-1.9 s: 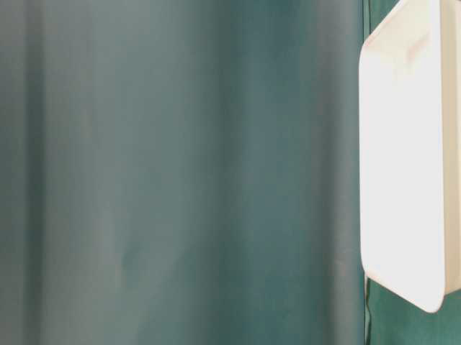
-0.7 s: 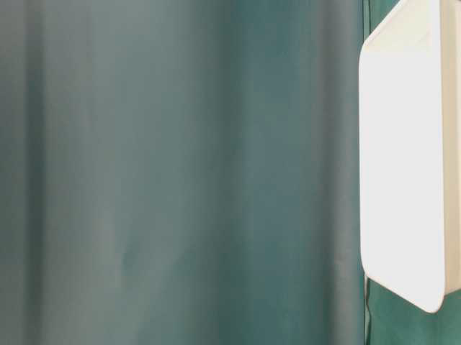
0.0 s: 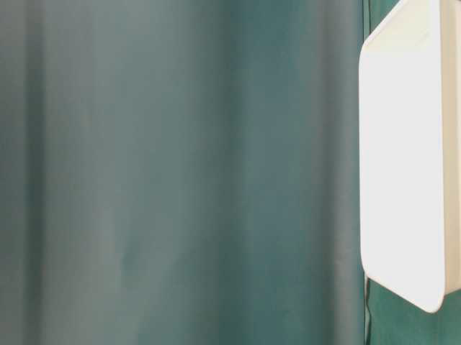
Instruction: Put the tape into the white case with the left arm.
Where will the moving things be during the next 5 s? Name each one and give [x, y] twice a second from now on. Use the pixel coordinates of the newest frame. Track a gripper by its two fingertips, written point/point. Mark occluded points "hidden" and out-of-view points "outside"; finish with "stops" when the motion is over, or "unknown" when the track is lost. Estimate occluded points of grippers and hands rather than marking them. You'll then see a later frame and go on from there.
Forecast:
yellow tape roll: hidden hidden hidden hidden hidden hidden hidden hidden hidden [417, 281] [387, 246]
black robot gripper: outside outside outside outside outside outside outside outside outside [400, 272]/[408, 282] [378, 242]/[383, 247]

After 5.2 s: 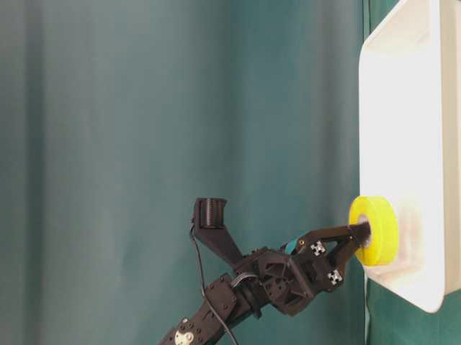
yellow tape roll: [374, 231] [376, 233] [394, 227] [403, 223] stops
black robot gripper: [367, 229]/[372, 231] [363, 232]/[373, 233] [367, 235]/[380, 237] [357, 268]/[378, 276] [343, 305]/[372, 318] outside outside outside outside outside outside

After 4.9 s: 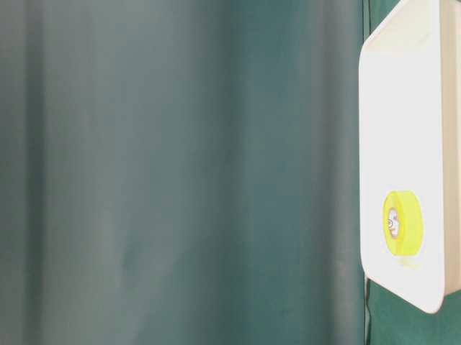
blue tape roll: hidden hidden hidden hidden hidden hidden hidden hidden [398, 239] [414, 234] [427, 230]
black robot gripper: outside outside outside outside outside outside outside outside [379, 241]/[391, 246] [361, 269]/[384, 280] [344, 305]/[377, 330]

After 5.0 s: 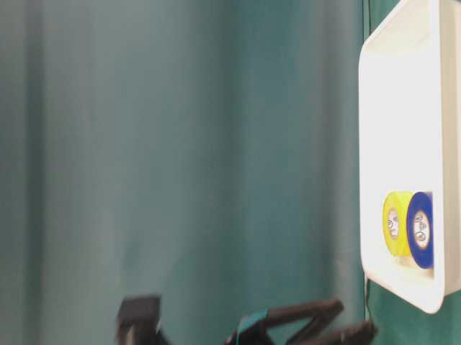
black robot gripper: [344, 305]/[377, 330] outside outside outside outside outside [452, 328]/[460, 344] outside outside outside [439, 339]/[459, 344]

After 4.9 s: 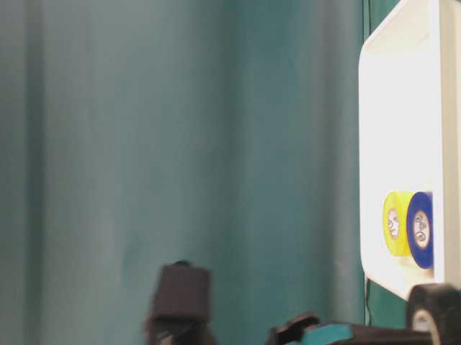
black tape roll: [441, 331] [416, 320] [379, 255] [361, 188] [359, 168] [362, 162] [395, 159] [400, 156] stops
black robot gripper: [443, 338]/[460, 344] [420, 326]/[445, 332] [386, 258]/[408, 269] [371, 189]/[386, 192] [369, 166]/[385, 167] [371, 161]/[387, 161] [373, 169]/[392, 170] [341, 226]/[371, 238] outside outside outside

